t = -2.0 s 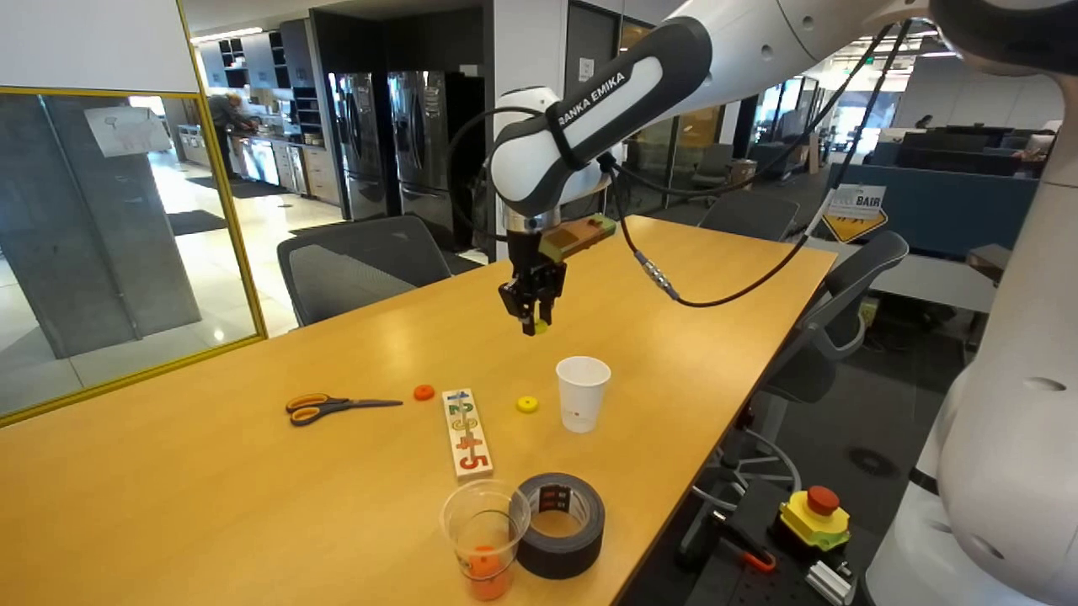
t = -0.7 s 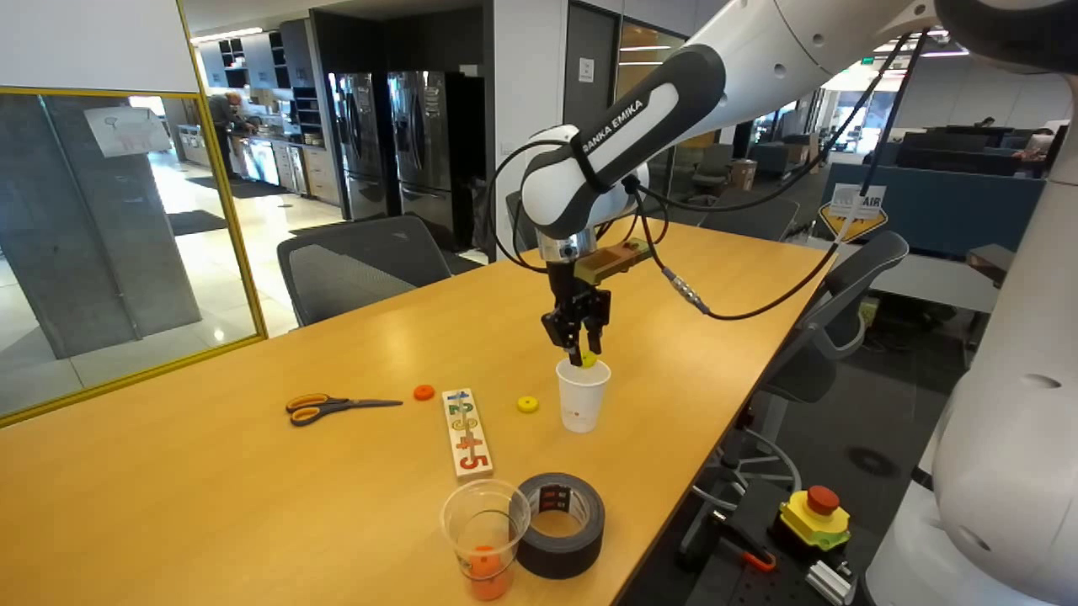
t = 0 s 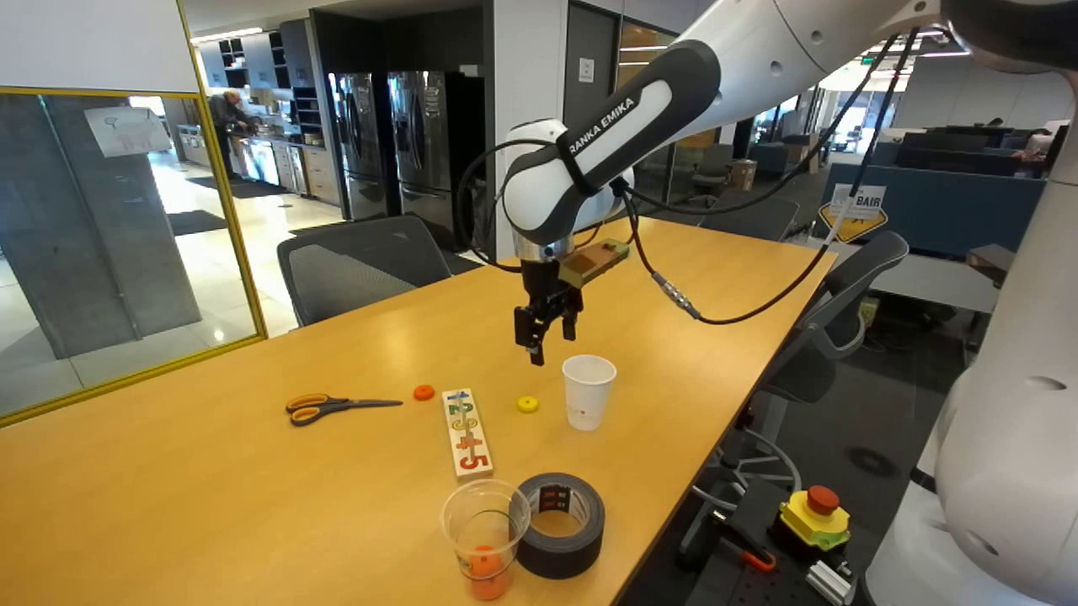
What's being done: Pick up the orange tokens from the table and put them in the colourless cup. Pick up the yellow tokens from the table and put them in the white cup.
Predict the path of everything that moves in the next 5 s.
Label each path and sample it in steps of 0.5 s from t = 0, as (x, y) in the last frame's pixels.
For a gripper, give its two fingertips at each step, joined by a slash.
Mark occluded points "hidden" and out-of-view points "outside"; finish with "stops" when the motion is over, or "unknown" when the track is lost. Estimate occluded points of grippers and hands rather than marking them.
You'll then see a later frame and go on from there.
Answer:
yellow token: (527, 404) (527, 404) (527, 404) (527, 404) (527, 404) (527, 404) (527, 403) (524, 396) (522, 358) (550, 327) (580, 336)
gripper: (569, 339)/(540, 363) (542, 365)/(519, 389) (542, 381)/(522, 405) (536, 386)/(517, 412) (535, 383)/(517, 410) (536, 388)/(517, 414) (535, 395)/(521, 414) (530, 396)/(521, 408) (521, 355)/(508, 365) (557, 311)/(542, 321) (593, 330)/(579, 342)

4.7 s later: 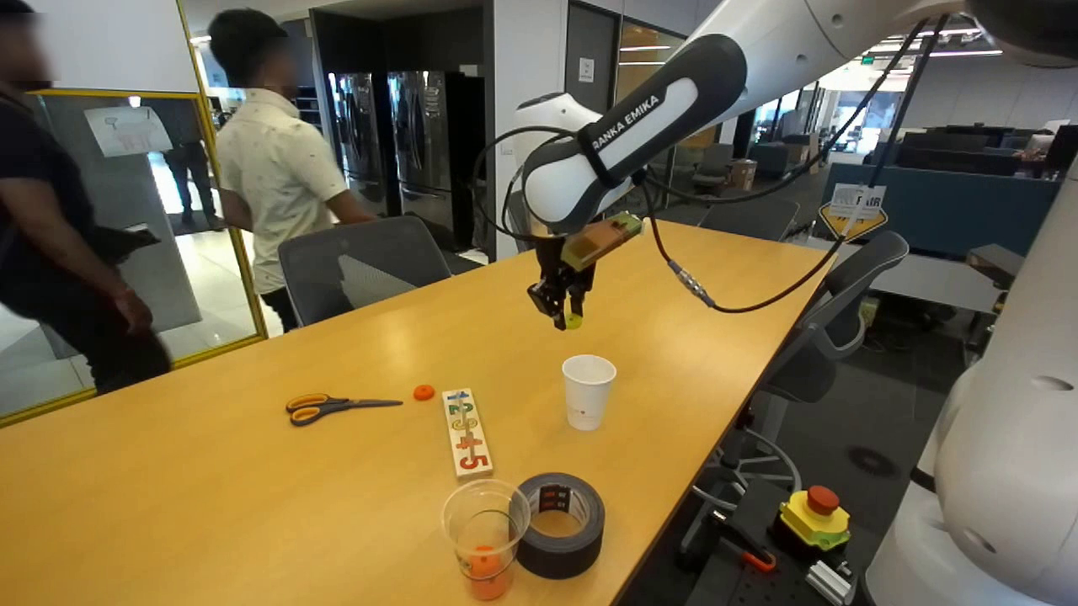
yellow token: (571, 322) (589, 349) hidden hidden hidden hidden hidden hidden hidden hidden hidden
gripper: (577, 316)/(562, 327) (601, 344)/(586, 355) (601, 362)/(585, 373) (606, 349)/(572, 370) (544, 341)/(508, 364) (479, 377)/(449, 403) (448, 378)/(420, 403) (438, 378)/(411, 402) (438, 378)/(412, 400) (433, 384)/(419, 396) (435, 376)/(422, 387)

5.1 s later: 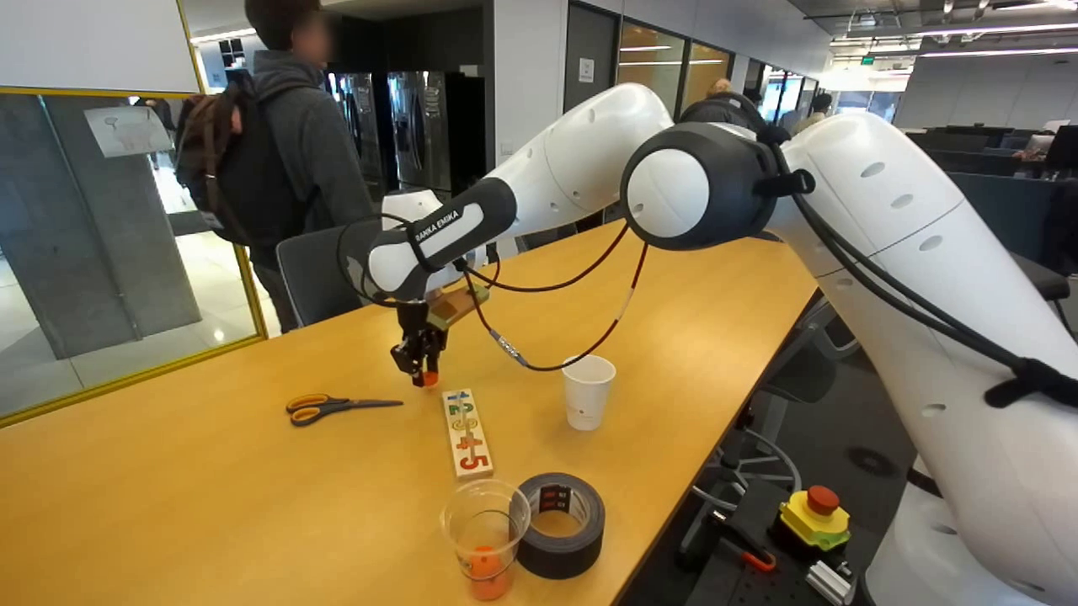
orange token: (428, 379) (442, 363) (466, 368) (504, 406) (504, 453) (494, 490) (489, 534) (486, 566) stops
gripper: (434, 373)/(421, 383) (435, 345)/(420, 356) (477, 359)/(462, 372) (509, 397)/(495, 414) (508, 441)/(496, 463) (495, 481)/(485, 508) (486, 488)/(474, 515) (499, 450)/(473, 503) (593, 335)/(563, 376) (710, 222)/(674, 244) (761, 215)/(724, 239)

